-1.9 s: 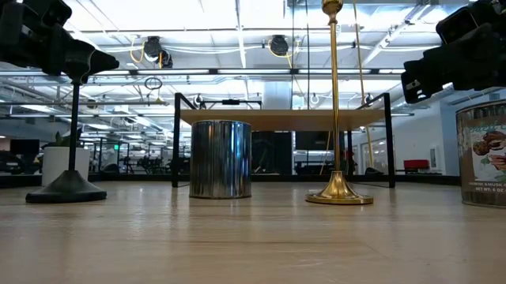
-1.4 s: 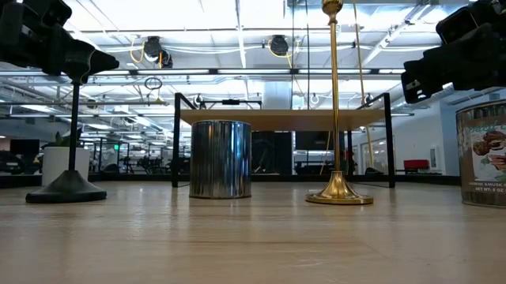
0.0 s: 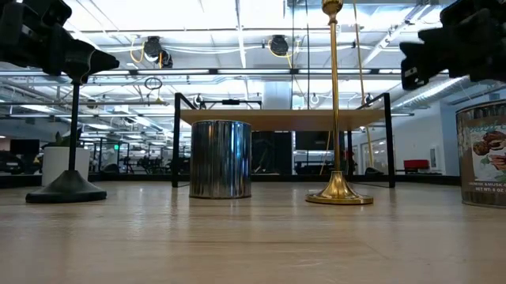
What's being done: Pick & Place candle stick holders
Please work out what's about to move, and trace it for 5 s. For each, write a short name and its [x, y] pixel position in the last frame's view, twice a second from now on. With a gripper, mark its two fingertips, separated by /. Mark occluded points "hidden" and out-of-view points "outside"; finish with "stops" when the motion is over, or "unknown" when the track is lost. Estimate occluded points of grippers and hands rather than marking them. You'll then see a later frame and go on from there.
tall gold candlestick holder: [337, 101] [337, 101] [337, 101] [337, 101] [337, 101] [330, 84] [320, 55] [309, 27] [316, 42] [335, 63] [341, 70]
robot's left gripper: [118, 64]/[114, 62] [119, 56]/[115, 54] [123, 52]/[119, 48] [120, 14]/[114, 8] [134, 22]/[123, 14] [137, 29]/[130, 24] stops
robot's right gripper: [419, 49]/[404, 59] [407, 19]/[395, 25] [390, 19]/[379, 29] [365, 34]/[347, 50] [352, 41]/[331, 58] [326, 48]/[314, 56] [311, 25]/[311, 26] outside [320, 3]/[321, 3] [334, 48]/[335, 49] [340, 56]/[340, 56]

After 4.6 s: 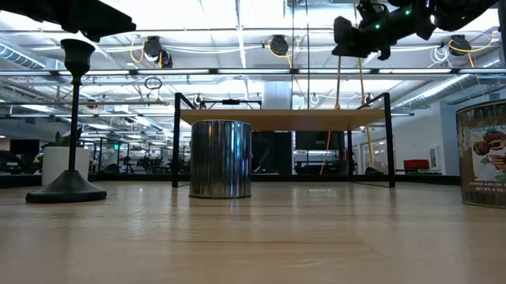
black candlestick holder: [73, 123] [73, 123] [73, 123] [73, 123] [73, 123] [73, 123] [73, 123] [74, 123] [97, 97] [155, 39] [222, 21]
robot's left gripper: [136, 28]/[131, 23] [136, 29]/[131, 24] [135, 32]/[130, 27] [122, 51]/[112, 44] [89, 82]/[73, 72] [79, 118]/[59, 110] [83, 127]/[60, 120] [91, 115]/[68, 107] [96, 91]/[93, 90] outside outside
robot's right gripper: [335, 49]/[336, 49] [340, 56]/[341, 57] [337, 57]/[344, 59] [335, 71]/[346, 73] [335, 84]/[347, 86] [336, 87]/[348, 89] [337, 86]/[349, 86] [331, 79]/[341, 81] [329, 69]/[336, 75] [327, 77]/[335, 83] [328, 64]/[329, 75]

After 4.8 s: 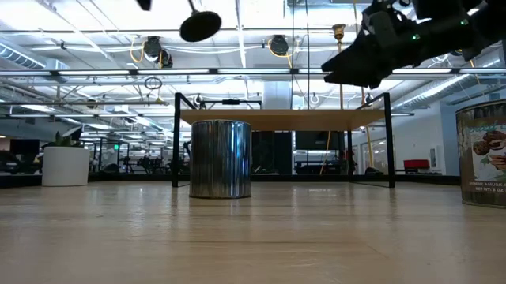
black candlestick holder: [195, 11] [245, 40] [267, 77] [260, 84] [264, 84] stops
robot's left gripper: outside [254, 21]/[254, 20] [268, 67]/[269, 67] [264, 80]/[264, 79] [268, 78]/[268, 77] [269, 76]/[270, 76] [267, 79]/[268, 78] [266, 82]/[269, 79] [245, 75]/[246, 71] [228, 57]/[227, 50] [236, 46]/[235, 36]
robot's right gripper: [325, 67]/[328, 77] [331, 66]/[330, 78] [333, 70]/[331, 80] [329, 70]/[328, 78] [327, 64]/[326, 74] [327, 64]/[326, 74] [327, 64]/[326, 74] [329, 65]/[326, 72] [377, 49]/[362, 61] outside outside

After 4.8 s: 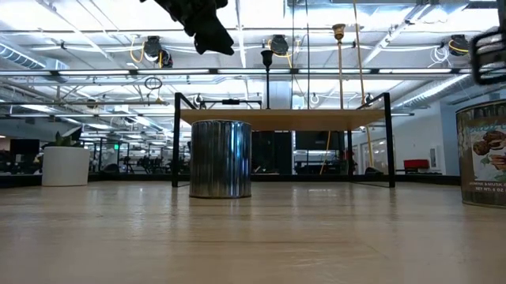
gold candlestick holder: hidden hidden hidden hidden hidden hidden hidden [341, 16] [315, 31] [307, 36] [298, 42]
robot's left gripper: [231, 52]/[230, 44] [242, 40]/[241, 29] [243, 36]/[242, 25] [243, 36]/[242, 25] [243, 36]/[242, 24] [242, 35]/[241, 22] [229, 9]/outside outside [179, 15]/[169, 0] [217, 30]/[209, 13] [274, 32]/[272, 13]
robot's right gripper: outside outside outside outside outside outside outside outside outside outside outside/[291, 1]

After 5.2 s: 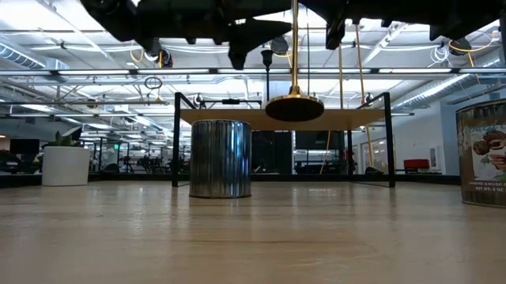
gold candlestick holder: [295, 44] [295, 45] [295, 49] [282, 52] [229, 20] [217, 40] [222, 64] [216, 73] stops
robot's left gripper: [291, 26]/[290, 7] [301, 27]/[301, 18] [300, 28]/[300, 28] [291, 29]/[291, 28] outside [222, 25]/[222, 25] [226, 62]/[226, 62] [222, 70]/[222, 70] [221, 73]/[222, 71] [219, 75]/[222, 72] [215, 70]/[219, 66]
robot's right gripper: outside outside outside outside/[297, 1] outside/[318, 14] [346, 17]/[334, 39] stops

